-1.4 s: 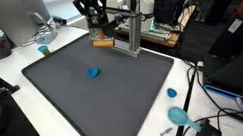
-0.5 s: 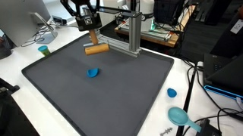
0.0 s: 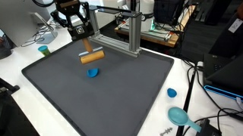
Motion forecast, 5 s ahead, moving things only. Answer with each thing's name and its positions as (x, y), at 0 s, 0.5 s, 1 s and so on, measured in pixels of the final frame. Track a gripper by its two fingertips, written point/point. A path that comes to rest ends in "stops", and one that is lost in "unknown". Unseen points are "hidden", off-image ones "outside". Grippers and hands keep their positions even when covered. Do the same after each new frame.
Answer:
wooden roller with black grip block: (87, 45) (87, 52) (87, 58) (87, 60) (87, 60) (88, 61) (88, 62) (88, 62) (89, 64) (88, 63) (87, 62)
gripper: (77, 35)/(87, 32) (75, 44)/(84, 41) (79, 49)/(87, 47) (79, 52)/(87, 50) (79, 53)/(88, 50) (81, 53)/(89, 51) (81, 54)/(90, 52) (81, 55)/(89, 52) (82, 56)/(90, 54) (81, 57)/(89, 55) (79, 54)/(88, 52)

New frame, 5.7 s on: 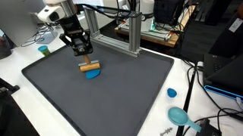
wooden roller with black grip block: (86, 59) (78, 38) (96, 14) (105, 13) (103, 19) (103, 21) (103, 23) (109, 18) (112, 17) (117, 18) (121, 19)
gripper: (79, 51)/(87, 50) (66, 29)/(76, 28) outside outside (90, 4)/(100, 2) (94, 6)/(102, 4) (95, 11)/(102, 11) (101, 5)/(108, 4) (105, 3)/(112, 2) (109, 7)/(116, 7) (116, 8)/(122, 9)

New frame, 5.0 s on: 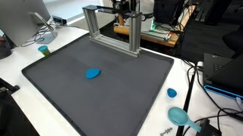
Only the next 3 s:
gripper: (116, 8)/(122, 9) (117, 8)/(123, 9) (118, 7)/(124, 8) (118, 5)/(132, 5) (118, 5)/(132, 5) (116, 5)/(128, 8) (116, 2)/(128, 3)

